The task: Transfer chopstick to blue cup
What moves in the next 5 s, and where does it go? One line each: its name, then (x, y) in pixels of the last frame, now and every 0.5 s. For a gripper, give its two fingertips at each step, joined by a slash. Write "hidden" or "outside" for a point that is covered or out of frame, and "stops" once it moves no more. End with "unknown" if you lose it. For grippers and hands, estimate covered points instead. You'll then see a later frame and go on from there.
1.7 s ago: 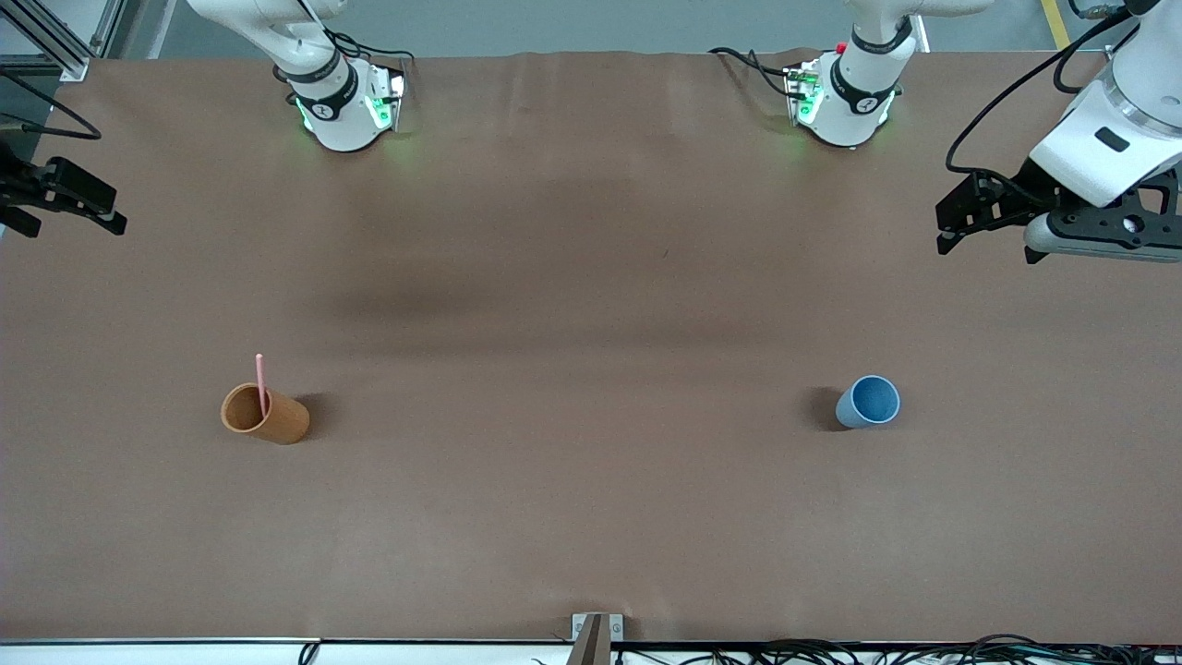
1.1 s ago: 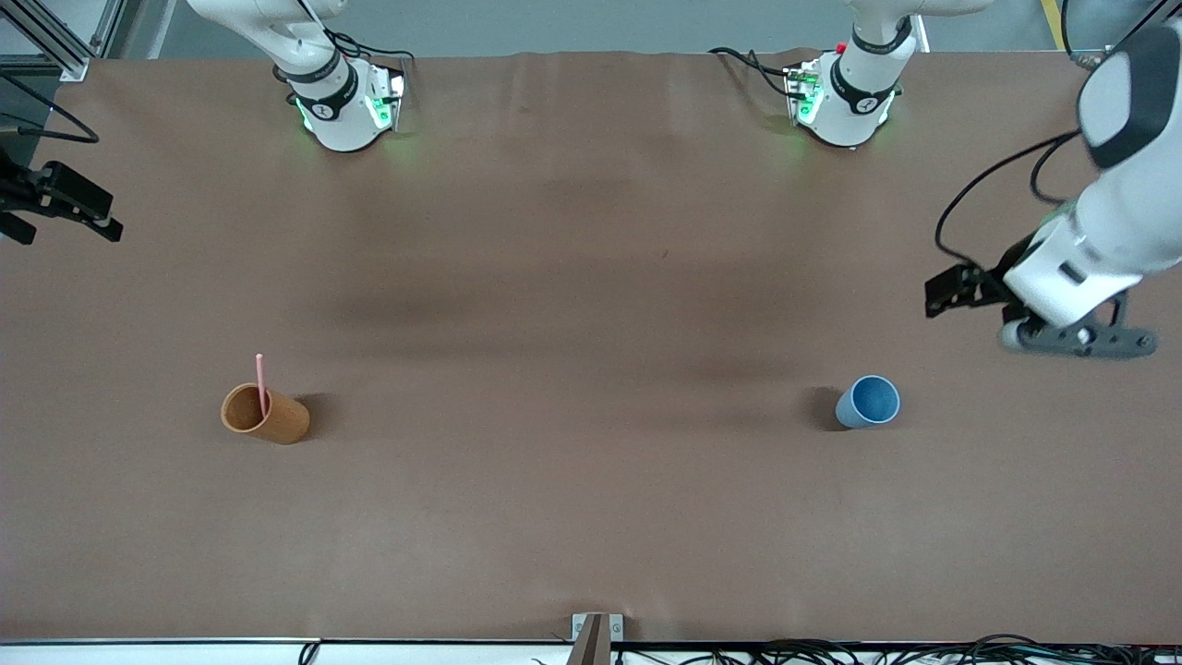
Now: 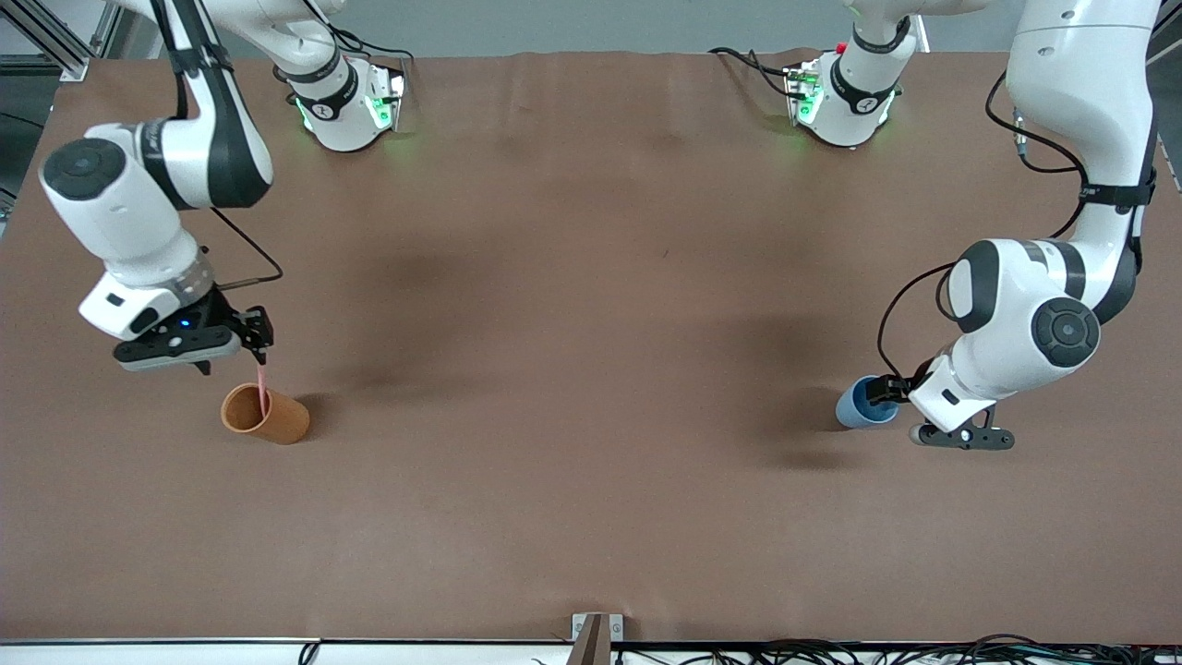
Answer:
pink chopstick: (262, 390) (262, 390) (261, 390) (258, 392) (248, 394) (238, 396) (215, 387) (238, 354) (345, 325) (490, 293) (543, 302)
blue cup: (868, 403) (868, 403) (857, 403) (773, 390) (717, 377) (661, 364) (627, 355) stops
robot's left gripper: (874, 401)/(927, 405) (870, 406)/(903, 408) (887, 410)/(890, 410) (789, 388)/(791, 388) (686, 352)/(689, 351) (654, 351)/(656, 350) (641, 351)/(643, 350) (644, 354)/(646, 353) (639, 357)/(656, 352) (662, 373)/(717, 361) (799, 367)/(867, 367)
robot's right gripper: (204, 369)/(258, 360) (244, 372)/(272, 365) (244, 373)/(264, 367) (245, 372)/(260, 368) (246, 368)/(260, 364) (242, 370)/(249, 368) (183, 356)/(192, 354) (175, 308)/(183, 307) (293, 286)/(300, 286) (462, 247)/(469, 249) (591, 262)/(598, 263)

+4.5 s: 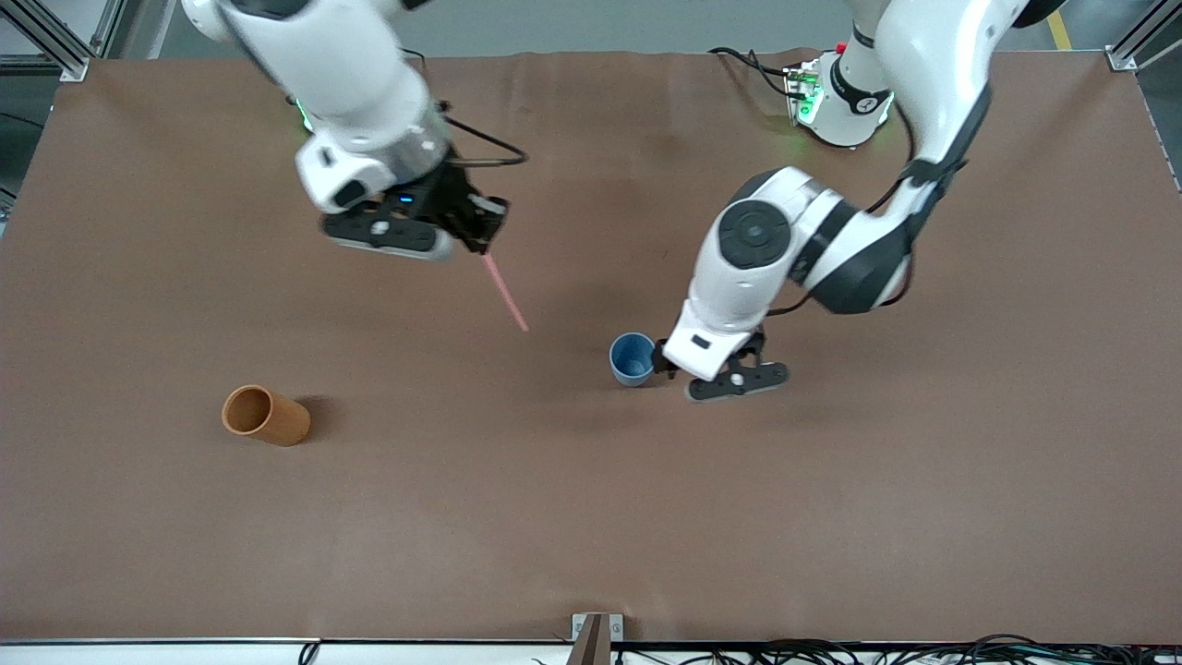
pink chopstick: (504, 290) (547, 303) (590, 316) (626, 327) stops
robot's left gripper: (671, 373)/(727, 362) (814, 362)/(883, 364) (925, 277)/(1007, 288) (955, 235)/(1038, 248) (952, 237)/(1034, 250) stops
robot's right gripper: (478, 247)/(485, 248) (597, 265)/(604, 266) (621, 274)/(627, 274) (620, 290)/(628, 291) (609, 302)/(637, 304) (428, 295)/(500, 306) (200, 273)/(276, 286) (84, 213)/(158, 228) (19, 200)/(98, 211) outside/(68, 216) outside/(72, 233)

